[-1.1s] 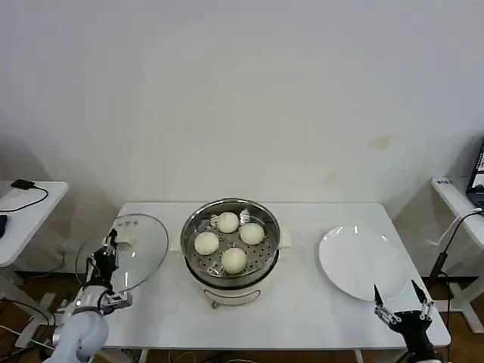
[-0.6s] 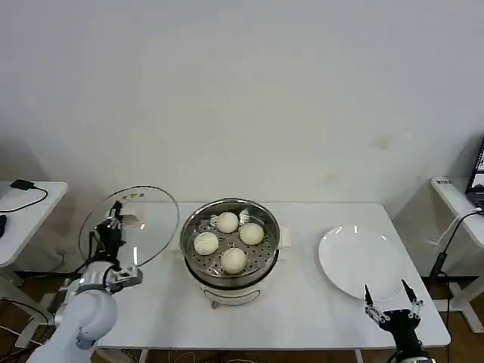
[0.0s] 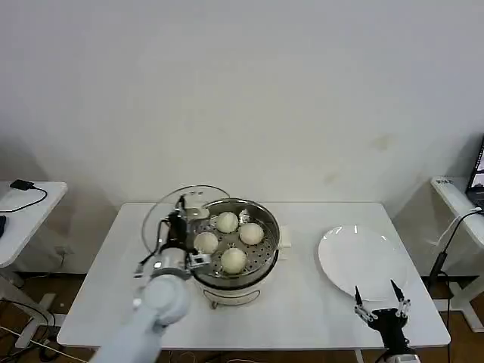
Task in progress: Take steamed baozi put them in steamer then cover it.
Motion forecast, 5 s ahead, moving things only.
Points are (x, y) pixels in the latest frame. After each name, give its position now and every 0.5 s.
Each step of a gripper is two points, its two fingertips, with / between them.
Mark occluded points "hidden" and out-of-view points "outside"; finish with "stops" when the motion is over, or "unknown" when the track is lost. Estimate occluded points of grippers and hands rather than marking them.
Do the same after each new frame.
glass lid with white handle: (187, 225) (218, 228) (228, 233) (230, 234) stops
robot's left gripper: (183, 197)/(183, 197) (215, 203)/(215, 203) (228, 208)/(228, 208) (232, 209)/(232, 209) (233, 211)/(233, 211) (234, 211)/(234, 211) (235, 202)/(236, 221) (234, 202)/(236, 221) (231, 202)/(233, 222) (228, 210)/(232, 230) (201, 214)/(218, 234)
robot's right gripper: (359, 281)/(389, 277) (351, 284)/(380, 279) (348, 286)/(377, 281) (346, 287)/(374, 281) (344, 287)/(373, 281) (342, 287)/(371, 281) (341, 287)/(369, 281) (340, 287)/(368, 281) (338, 288)/(366, 281) (335, 290)/(363, 282) (335, 288)/(363, 281)

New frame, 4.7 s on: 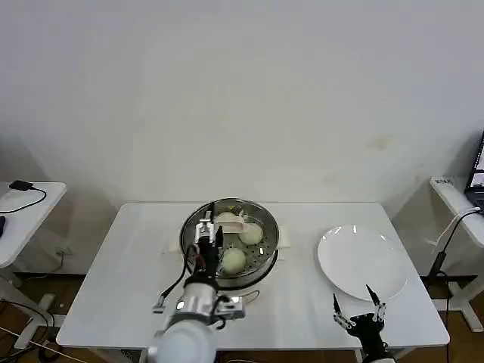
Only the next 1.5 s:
robot's left gripper: (222, 206)/(228, 227) (179, 224)/(206, 241) (117, 276)/(151, 276) (99, 307)/(133, 304)
robot's right gripper: (335, 289)/(363, 282) (333, 289)/(361, 282) (329, 293)/(357, 286) (324, 295)/(352, 288)

